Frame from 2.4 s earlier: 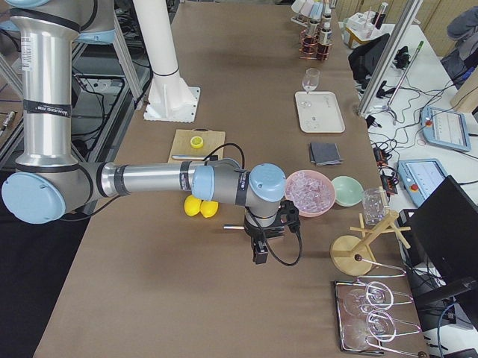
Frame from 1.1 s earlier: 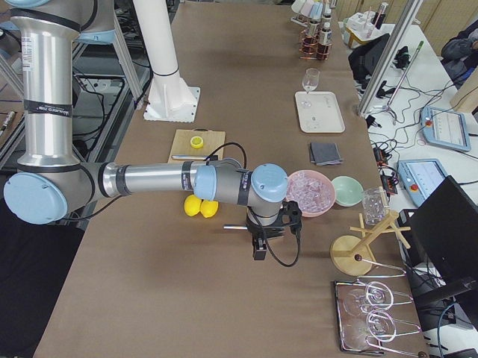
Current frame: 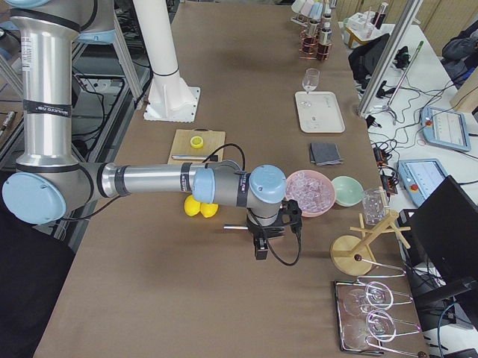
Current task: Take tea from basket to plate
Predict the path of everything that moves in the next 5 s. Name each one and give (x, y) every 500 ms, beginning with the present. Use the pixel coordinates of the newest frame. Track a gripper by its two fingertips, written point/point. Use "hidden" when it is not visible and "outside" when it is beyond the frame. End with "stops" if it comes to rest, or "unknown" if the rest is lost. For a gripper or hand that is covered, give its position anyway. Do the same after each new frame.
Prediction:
copper wire bottle basket: (315, 36) (315, 36) (315, 36) (315, 36) (315, 36) (315, 36) (315, 36) (315, 36) (315, 33) (316, 26) (310, 25)
tea bottle with white cap: (324, 41) (324, 41) (324, 41) (324, 41) (324, 41) (324, 41) (324, 41) (324, 41) (324, 38) (325, 32) (320, 31)
tea bottle with white cap: (310, 36) (310, 36) (310, 36) (310, 36) (310, 36) (310, 36) (310, 36) (310, 36) (310, 32) (309, 25) (303, 22)
tea bottle with white cap: (323, 29) (323, 29) (323, 29) (323, 29) (323, 29) (323, 29) (323, 29) (323, 29) (324, 26) (325, 20) (319, 18)
robot's left gripper: outside outside outside outside outside outside outside (320, 0)/(331, 2) (323, 2)/(327, 2) outside outside

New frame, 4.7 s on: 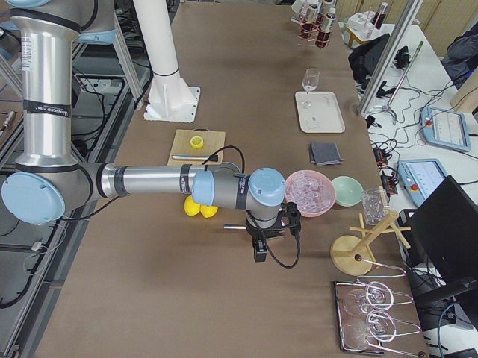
copper wire bottle basket: (316, 23) (305, 26) (294, 30) (283, 33) (271, 37) (258, 41) (252, 52) (248, 64) (243, 76) (245, 80) (247, 83)
tea bottle with white cap: (325, 29) (315, 32) (306, 36) (295, 39) (282, 44) (269, 49) (263, 60) (258, 73) (253, 86) (255, 90) (256, 93)
tea bottle with white cap: (308, 21) (298, 23) (287, 25) (276, 28) (263, 32) (251, 37) (246, 48) (241, 61) (237, 74) (238, 79) (238, 82)
tea bottle with white cap: (325, 16) (314, 19) (303, 21) (292, 24) (281, 28) (269, 32) (264, 44) (260, 56) (257, 69) (258, 72) (259, 74)
robot's left gripper: outside outside outside outside outside (267, 1)/(272, 1) (256, 5)/(261, 5) (251, 24)/(255, 25) (247, 41)/(251, 41) (248, 45)/(252, 45) (248, 48)/(253, 48)

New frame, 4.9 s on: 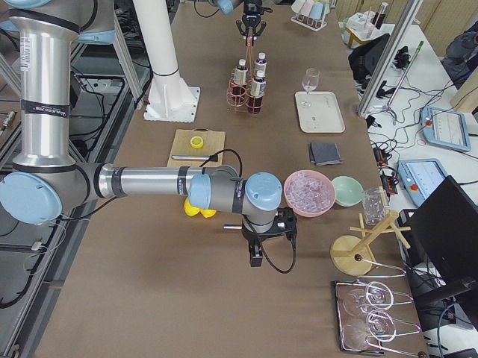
copper wire bottle basket: (247, 83) (245, 85) (244, 88) stops
robot's left gripper: (248, 47)/(252, 47) (249, 50)/(253, 51) (245, 55)/(250, 55) stops
robot's right gripper: (251, 234)/(253, 261) (251, 233)/(254, 260) (251, 233)/(253, 261) (250, 234)/(253, 261) (253, 233)/(255, 260) (270, 212)/(272, 237) (282, 180)/(283, 201) (283, 137)/(283, 155) (278, 109)/(276, 124) (273, 88)/(269, 102) (275, 77)/(271, 89)

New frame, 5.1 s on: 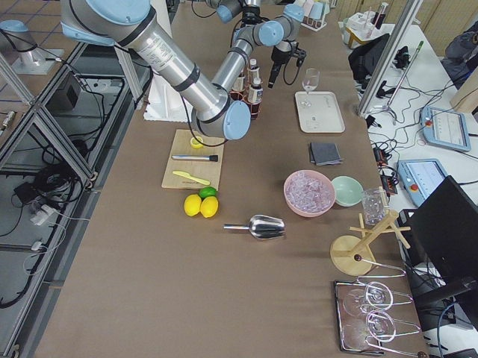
tea bottle with white cap: (254, 99) (254, 99) (254, 99) (254, 99) (254, 99) (254, 98) (254, 96) (254, 94) (256, 90) (262, 85) (268, 80)
robot's right gripper: (274, 77)/(270, 88) (268, 79)/(264, 88) (260, 79)/(256, 89) (257, 80)/(253, 89) (257, 81)/(253, 89) (256, 81)/(254, 88) (256, 81)/(254, 86) (256, 80)/(254, 84) (252, 75)/(251, 79) (251, 62)/(249, 65) (260, 53)/(259, 56)

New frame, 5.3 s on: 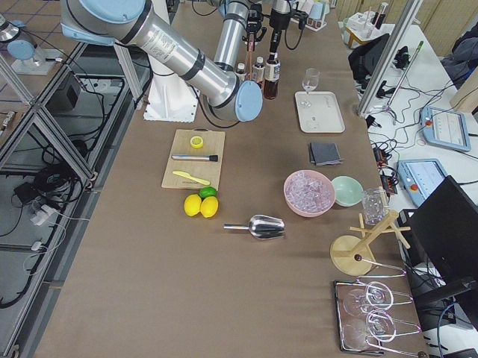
copper wire bottle basket: (247, 86) (252, 79) (256, 72) (259, 62) (261, 52) (265, 45) stops
tea bottle with white cap: (272, 77) (293, 88) (313, 99) (317, 102) (322, 106) stops
tea bottle with white cap: (240, 84) (245, 77) (250, 70) (251, 60) (253, 51) (255, 45) stops
tea bottle with white cap: (258, 78) (263, 74) (268, 69) (269, 59) (271, 50) (273, 43) (277, 41) stops
robot's left gripper: (249, 52)/(254, 52) (253, 46)/(258, 46) (255, 35)/(259, 35) (259, 20)/(263, 20) (266, 8)/(271, 8) stops
robot's right gripper: (272, 56)/(271, 60) (301, 70)/(301, 74) (317, 82)/(316, 86) (323, 90)/(323, 95) (328, 92)/(328, 96) (326, 92)/(327, 96) (325, 92)/(325, 96) (324, 92)/(324, 96) (324, 90)/(324, 97) (324, 82)/(325, 94) (323, 82)/(325, 95)

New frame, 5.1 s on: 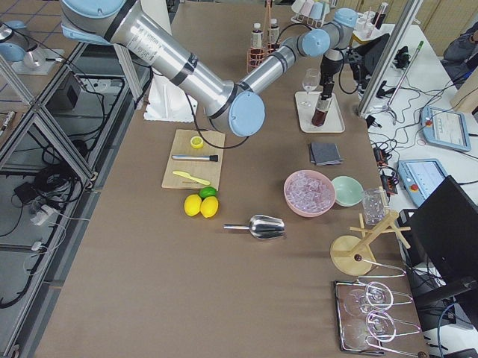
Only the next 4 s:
copper wire bottle basket: (265, 44) (268, 45) (264, 45) (262, 45) (265, 44) (268, 44) (265, 51) (261, 60) (257, 69)
tea bottle with white cap: (256, 45) (259, 45) (255, 44) (253, 43) (256, 44) (258, 45) (256, 52) (253, 61) (251, 70)
tea bottle with white cap: (273, 40) (277, 40) (273, 40) (271, 39) (274, 39) (276, 39) (274, 46) (271, 55) (268, 63)
robot's right gripper: (320, 87)/(323, 100) (302, 111)/(305, 127) (286, 151)/(289, 171) (268, 185)/(269, 208) (251, 208)/(252, 233) (248, 216)/(249, 241) (248, 216)/(249, 242) (250, 213)/(251, 239) (253, 204)/(256, 229)

